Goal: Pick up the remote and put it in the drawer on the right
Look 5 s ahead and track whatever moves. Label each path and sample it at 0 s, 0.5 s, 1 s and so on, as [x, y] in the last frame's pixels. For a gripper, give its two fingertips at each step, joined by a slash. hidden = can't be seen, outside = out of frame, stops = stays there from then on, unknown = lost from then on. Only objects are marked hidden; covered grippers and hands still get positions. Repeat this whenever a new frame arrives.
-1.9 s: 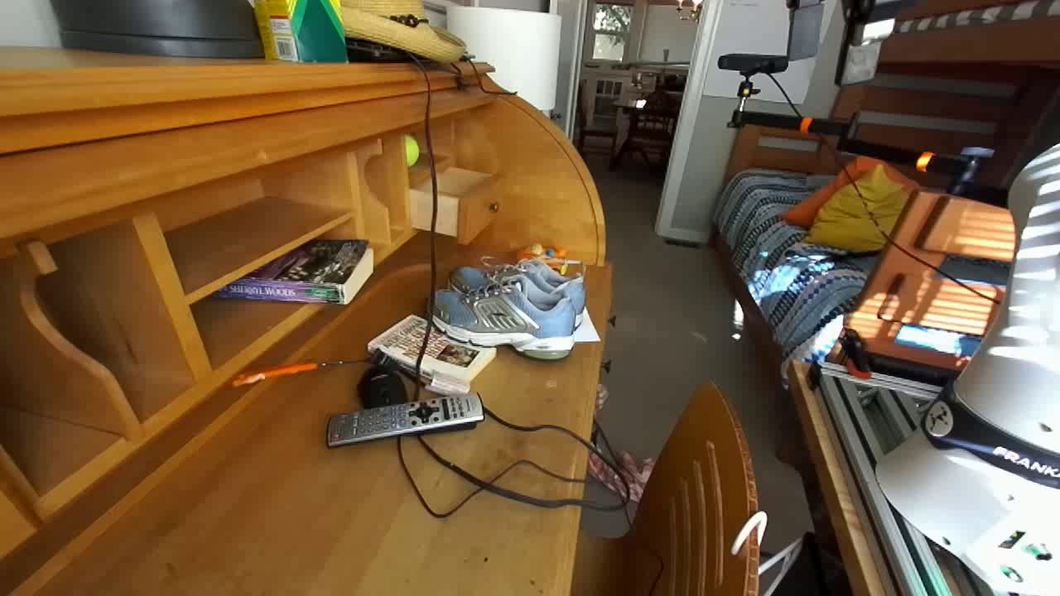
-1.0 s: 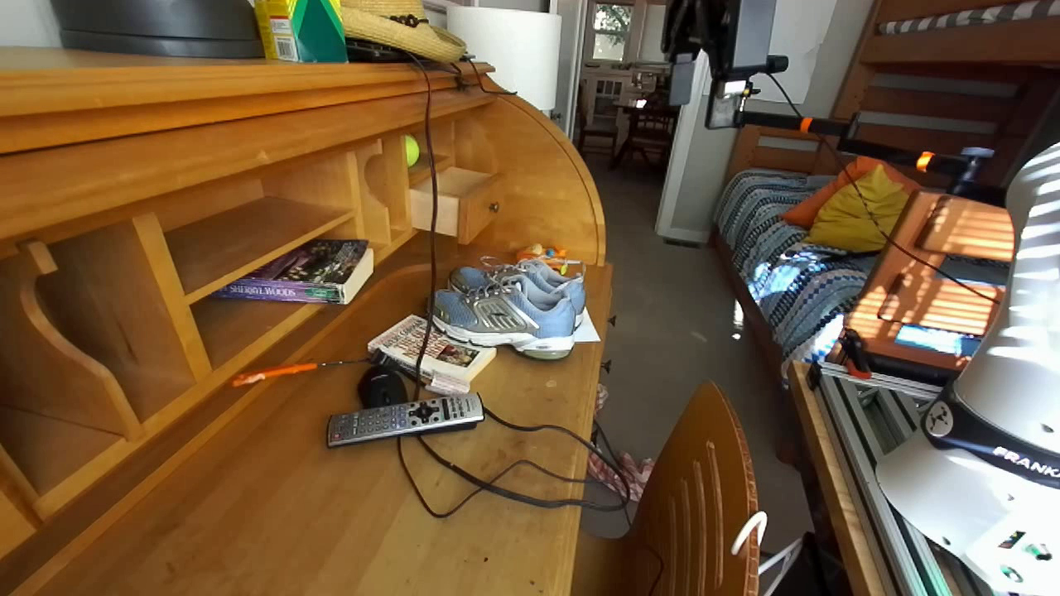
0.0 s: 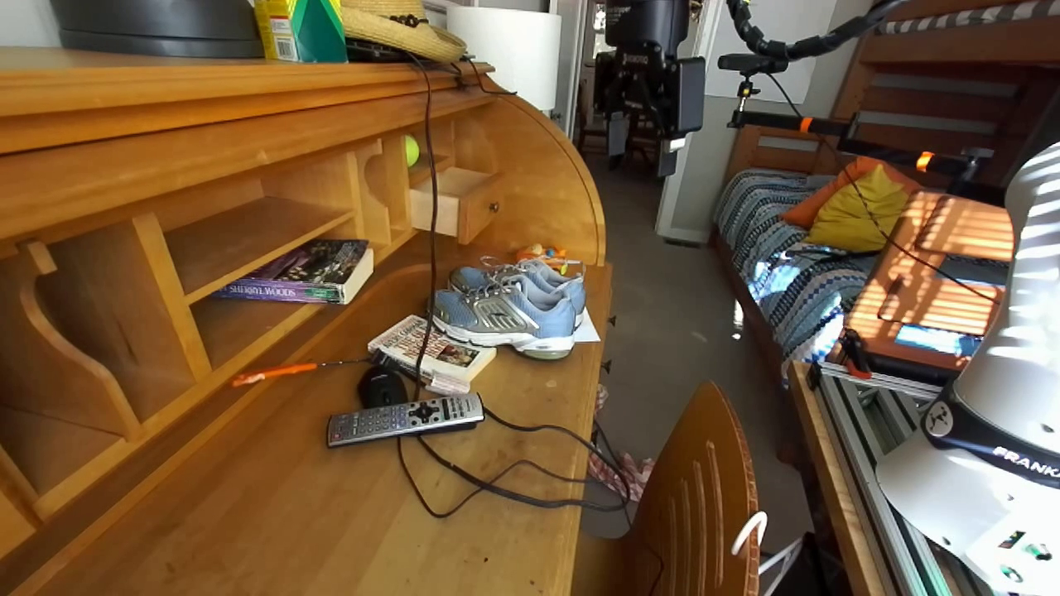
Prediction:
silver and black remote control: [406, 421] [406, 421] [406, 421] [406, 421] [406, 421] [406, 421] [406, 421] [403, 414] [413, 401] [428, 385] [452, 367]
gripper: [617, 153]/[662, 174] [545, 184]/[580, 211] [462, 298]/[489, 326] [464, 348]/[474, 374] [450, 355]/[447, 386] [445, 384]/[436, 424] [455, 385]/[460, 427] [450, 395]/[458, 419] [455, 397]/[463, 420] [467, 391]/[474, 414] [499, 383]/[496, 400]

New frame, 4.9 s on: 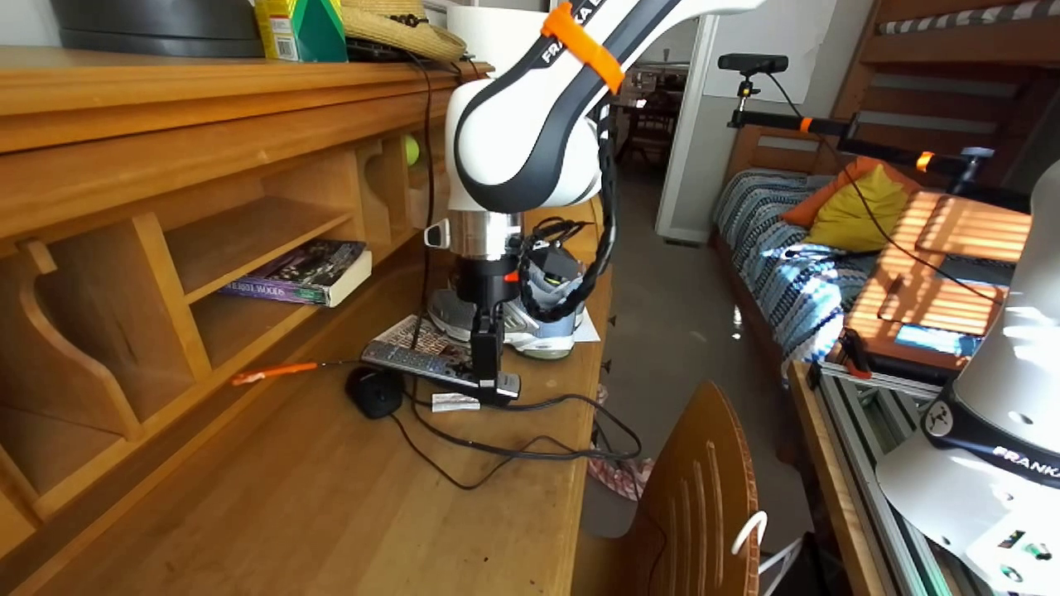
silver and black remote control: [441, 371] [525, 344] [578, 315] [588, 297] [580, 250] [575, 145] [567, 97] [560, 102] [560, 103] [542, 105] [530, 94]
gripper: [493, 383]/[491, 402] [588, 360]/[584, 368] [643, 335]/[628, 329] [652, 331]/[632, 320] [622, 287]/[597, 264] [601, 180]/[582, 145] [581, 104]/[562, 63] [577, 128]/[556, 90] [594, 111]/[576, 71] [562, 109]/[542, 76] [545, 96]/[523, 66]

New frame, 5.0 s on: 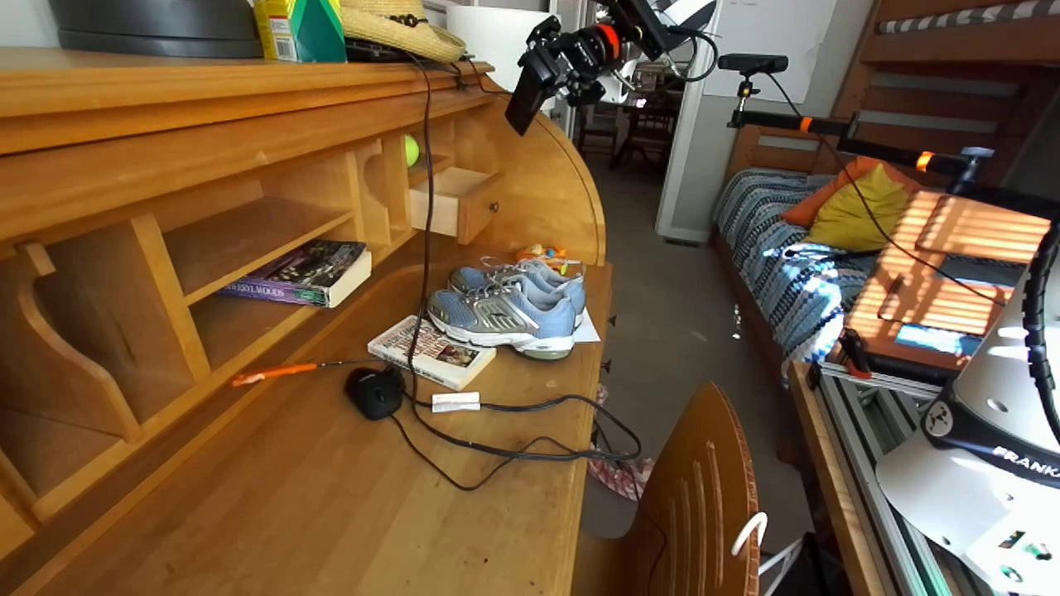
silver and black remote control: [530, 94] [518, 110] [507, 125] [495, 137] [491, 138] [489, 144] [478, 151] [472, 163] [469, 170] [465, 177] [460, 184]
gripper: [545, 96]/[523, 66] [557, 102]/[532, 72] [530, 129]/[506, 101] [514, 145]/[492, 117] [509, 143]/[489, 115] [506, 145]/[485, 119] [486, 157]/[463, 135] [483, 176]/[459, 157] [478, 183]/[454, 166] [476, 186]/[452, 169] [464, 178]/[461, 175]

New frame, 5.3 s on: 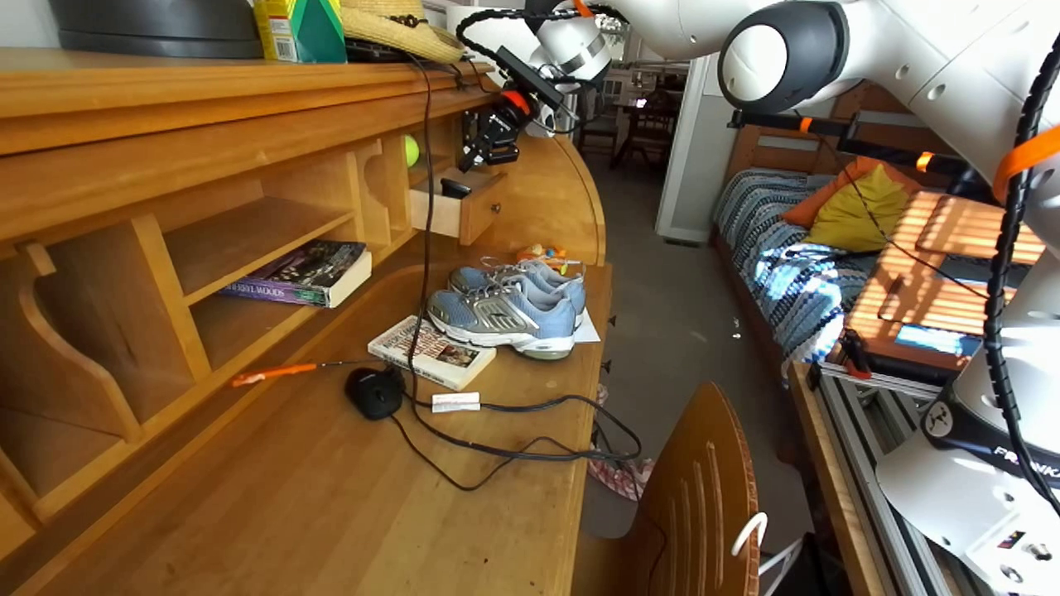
gripper: [465, 172]/[463, 170] [470, 148]/[469, 148] [464, 144]/[463, 144] [457, 147]/[456, 147] [458, 157]/[458, 157] [495, 162]/[494, 162] [472, 171]/[472, 170] [466, 169]/[466, 169] [441, 184]/[440, 184] stops

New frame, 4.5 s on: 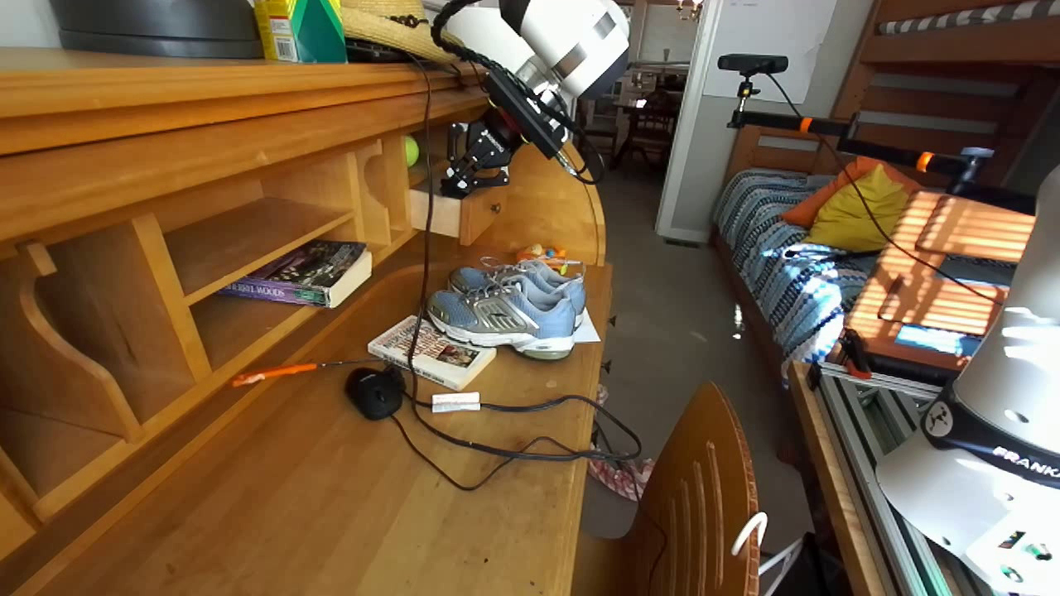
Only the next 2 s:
gripper: [445, 193]/[445, 193] [444, 190]/[444, 190] [442, 200]/[441, 200] [426, 209]/[426, 208] [446, 245]/[446, 244]

